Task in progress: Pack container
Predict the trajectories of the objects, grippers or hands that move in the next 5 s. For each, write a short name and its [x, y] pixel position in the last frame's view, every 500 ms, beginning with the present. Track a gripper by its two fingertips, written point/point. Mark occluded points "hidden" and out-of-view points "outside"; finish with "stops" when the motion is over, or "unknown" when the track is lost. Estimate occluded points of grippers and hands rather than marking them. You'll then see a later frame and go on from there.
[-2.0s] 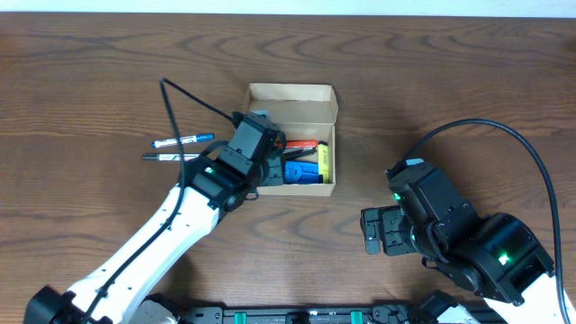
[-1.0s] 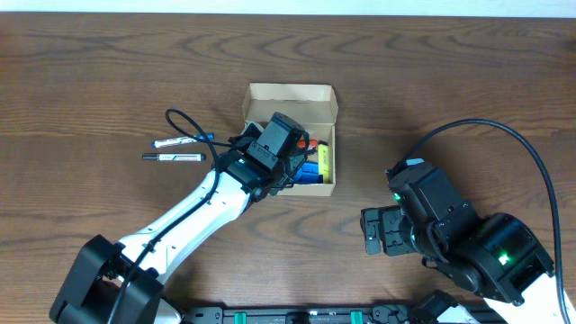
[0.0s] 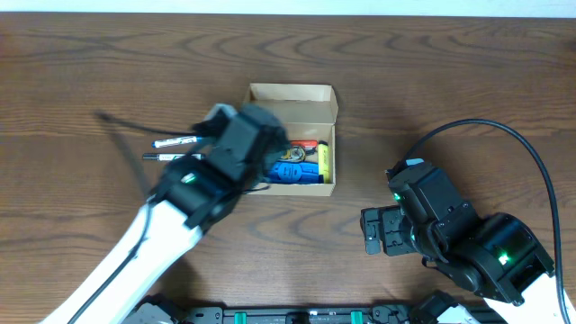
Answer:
robot's left gripper: [260, 157]/[282, 133] [173, 175]/[192, 131] [182, 175]/[191, 133] [175, 177]/[182, 141] [176, 180]/[184, 147] [179, 180]/[185, 155] [174, 175]/[179, 158] [174, 171]/[179, 153] [175, 166]/[178, 154] [175, 173]/[175, 172] [185, 140]/[186, 139]

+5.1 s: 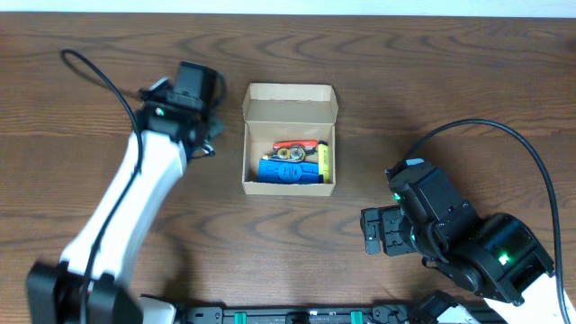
robot's left gripper: [189, 132]/[191, 131] [259, 128]/[260, 129] [275, 144]/[275, 146] [284, 156]/[284, 158] [282, 143]/[283, 166] [236, 74]/[263, 90] [158, 113]/[202, 93] [170, 141]/[196, 104] [175, 154]/[192, 120] [183, 161]/[198, 127] [187, 154]/[195, 133]

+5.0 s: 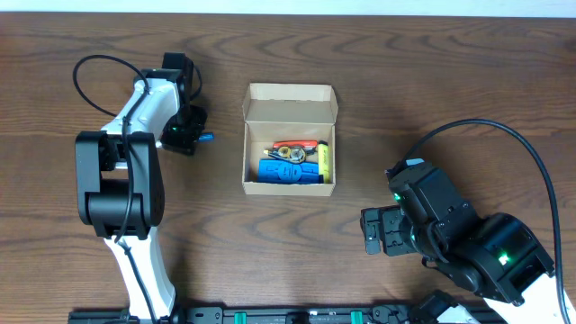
blue-capped marker: [183, 140] [184, 146] hidden hidden hidden [280, 164] stops
robot's left gripper: [188, 153]/[195, 135] [192, 152]/[193, 151] [205, 107]/[206, 106] [281, 143]/[281, 145] [276, 155]/[276, 157] [276, 147]/[279, 161] [231, 100]/[232, 101] [203, 104]/[203, 104] [222, 105]/[223, 105] [242, 107]/[243, 107] [246, 105]/[247, 104]
robot's right gripper: [363, 222]/[415, 214] [363, 223]/[415, 214] [363, 223]/[415, 214] [363, 222]/[415, 214] [363, 223]/[415, 214] [363, 222]/[415, 214] [363, 222]/[414, 214] [346, 181]/[380, 176] [367, 131]/[367, 131] [337, 124]/[337, 124] [326, 113]/[326, 113]

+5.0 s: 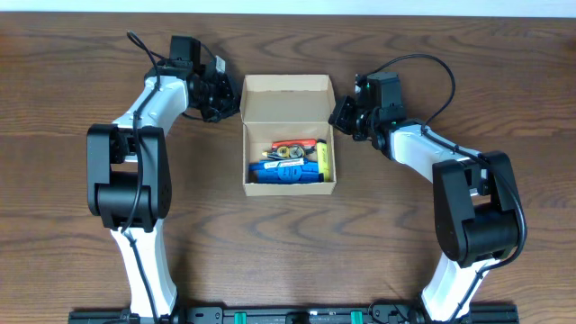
cardboard box: [289, 135] [286, 125] [287, 121] [289, 119] [288, 122] [288, 137] [289, 153] stops
robot's left gripper: [246, 105]/[247, 104] [248, 96]/[248, 96] [249, 90]/[249, 90] [252, 82]/[252, 81] [250, 74]/[250, 73] [244, 81]/[244, 81] [228, 123]/[228, 123] [245, 161]/[246, 161] [245, 165]/[245, 166] stops
robot's right gripper: [326, 113]/[326, 113] [321, 103]/[321, 103] [323, 101]/[323, 101] [328, 91]/[328, 91] [328, 89]/[328, 89] [332, 92]/[332, 92] [343, 143]/[343, 143] [339, 168]/[339, 168] [339, 175]/[339, 175] [341, 166]/[341, 166] [329, 177]/[329, 177]

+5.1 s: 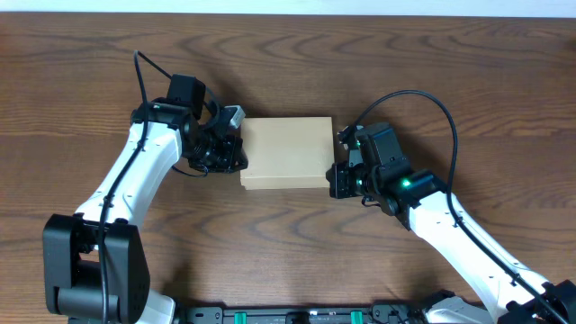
robot's left gripper: [245, 165]/[245, 166] [235, 163]/[235, 163] [213, 223]/[225, 229] [197, 221]/[238, 236] [189, 223]/[232, 237] [178, 201]/[220, 209] [179, 189]/[221, 202] stops
robot's right gripper: [329, 176]/[329, 176] [348, 180]/[348, 180] [382, 241]/[392, 238] [366, 249]/[404, 243] [366, 249]/[403, 244] [366, 250]/[403, 244] [366, 250]/[403, 244] [366, 250]/[403, 244] [367, 250]/[405, 244] [357, 242]/[396, 216] [351, 247]/[388, 221]

